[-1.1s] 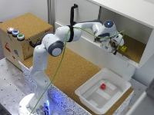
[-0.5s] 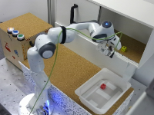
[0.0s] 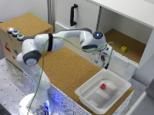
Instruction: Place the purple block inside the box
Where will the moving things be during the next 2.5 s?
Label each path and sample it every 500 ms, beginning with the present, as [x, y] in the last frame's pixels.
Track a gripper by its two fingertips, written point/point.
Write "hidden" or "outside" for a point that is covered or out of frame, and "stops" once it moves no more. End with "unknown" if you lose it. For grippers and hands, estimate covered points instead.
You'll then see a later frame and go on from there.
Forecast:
purple block: [103, 58] [99, 67] [95, 77] [92, 86] [91, 91] [93, 92]
gripper: [105, 56]/[102, 55] [100, 66]/[97, 64] [98, 75]/[94, 73] [95, 86]/[92, 84] [93, 90]/[91, 88] [95, 89]/[93, 87]

